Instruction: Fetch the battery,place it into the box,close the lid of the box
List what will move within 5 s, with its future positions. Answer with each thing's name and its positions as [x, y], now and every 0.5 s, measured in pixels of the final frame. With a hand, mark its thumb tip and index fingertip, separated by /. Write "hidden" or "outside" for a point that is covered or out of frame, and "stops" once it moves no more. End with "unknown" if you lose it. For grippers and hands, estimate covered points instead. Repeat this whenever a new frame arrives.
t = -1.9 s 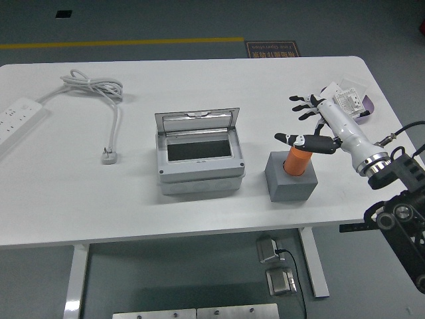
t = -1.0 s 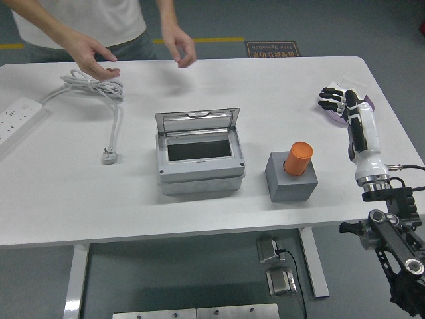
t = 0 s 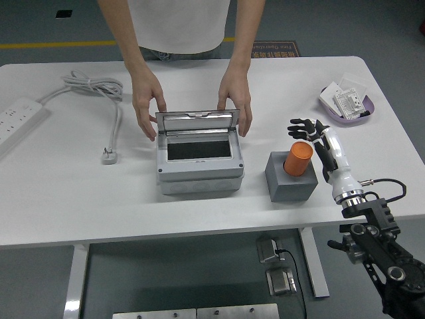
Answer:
white and black robot hand: [308, 121]/[291, 121] [282, 133]/[284, 124] [276, 145]/[285, 122] [274, 150]/[285, 123] [275, 150]/[286, 124] [278, 148]/[290, 124] [281, 146]/[293, 124] [281, 147]/[292, 127] [280, 149]/[289, 130] [284, 148]/[288, 132] [287, 147]/[287, 134]
human hand on the left: [164, 113]/[155, 138] [150, 80]/[149, 96] outside outside outside outside outside outside outside outside [144, 69]/[143, 78]
human hand on the right: [220, 111]/[240, 134] [205, 99]/[211, 104] outside outside outside outside outside outside outside outside [189, 93]/[194, 109]

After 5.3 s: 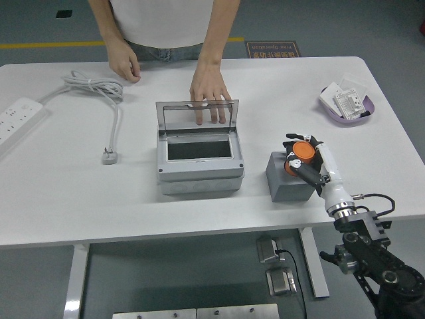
orange cylindrical battery: [299, 158] [300, 158] [301, 156] [304, 150] [302, 140] [290, 125] [277, 98] [265, 92] [247, 111] [233, 121] [221, 129]
white and black robot hand: [288, 147]/[287, 136] [290, 145]/[287, 139] [291, 142]/[287, 138] [293, 135]/[289, 130] [291, 124]/[286, 117] [274, 107]/[269, 98] [254, 87]/[248, 78] [238, 90]/[232, 79] [222, 112]/[218, 98] [208, 124]/[204, 109] [196, 132]/[193, 116]

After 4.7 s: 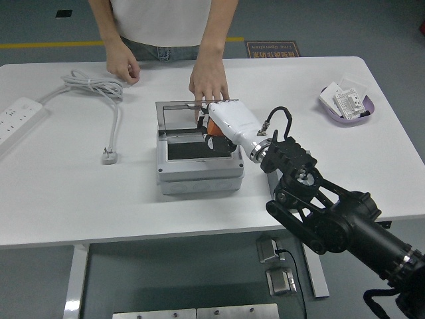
orange cylindrical battery: [228, 128] [216, 129] [213, 131] [214, 134] [215, 137] [216, 142] [215, 144] [214, 148] [213, 148] [211, 149] [210, 156]
white and black robot hand: [204, 132]/[200, 116] [192, 133]/[188, 117] [189, 134]/[186, 119] [191, 135]/[188, 121] [192, 138]/[189, 124] [193, 147]/[189, 132] [189, 154]/[185, 136] [184, 154]/[184, 137] [182, 154]/[185, 138] [183, 153]/[188, 139] [186, 152]/[190, 135]

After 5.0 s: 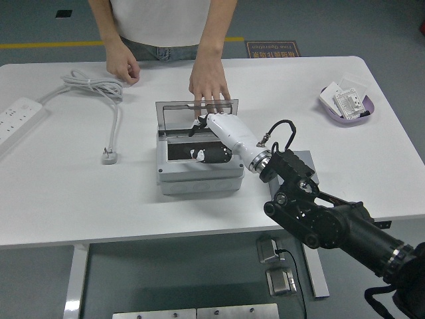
transparent hinged box lid: [197, 116] [197, 116] [197, 116] [197, 116] [197, 116] [197, 117] [198, 123] [197, 128] [197, 136] [197, 146] [197, 146]
white and black robot hand: [186, 152]/[190, 135] [183, 154]/[187, 138] [185, 135]/[191, 120] [197, 83]/[204, 67] [217, 88]/[225, 76] [214, 106]/[222, 94] [209, 121]/[216, 108] [201, 134]/[208, 118] [202, 148]/[207, 132] [212, 149]/[218, 134] [243, 121]/[251, 106]
human hand on the left: [137, 77]/[135, 82] [137, 77]/[135, 82] [137, 77]/[135, 82] [137, 77]/[135, 82] [137, 77]/[135, 82] [137, 77]/[135, 82] [137, 77]/[135, 82] [137, 77]/[135, 82] [137, 77]/[135, 82] [118, 65]/[116, 70] outside

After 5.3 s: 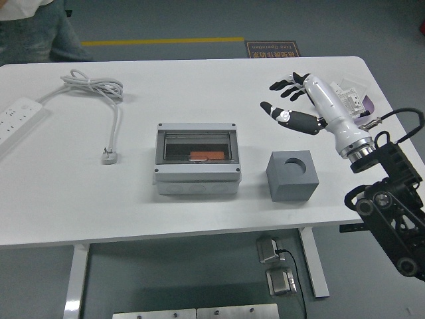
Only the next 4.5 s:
white and black robot hand: [261, 104]/[270, 88] [312, 89]/[319, 79] [341, 78]/[342, 73] [367, 71]/[364, 67] [386, 64]/[383, 62] [395, 63]/[391, 61] [398, 64]/[393, 62] [398, 65]/[393, 63] stops

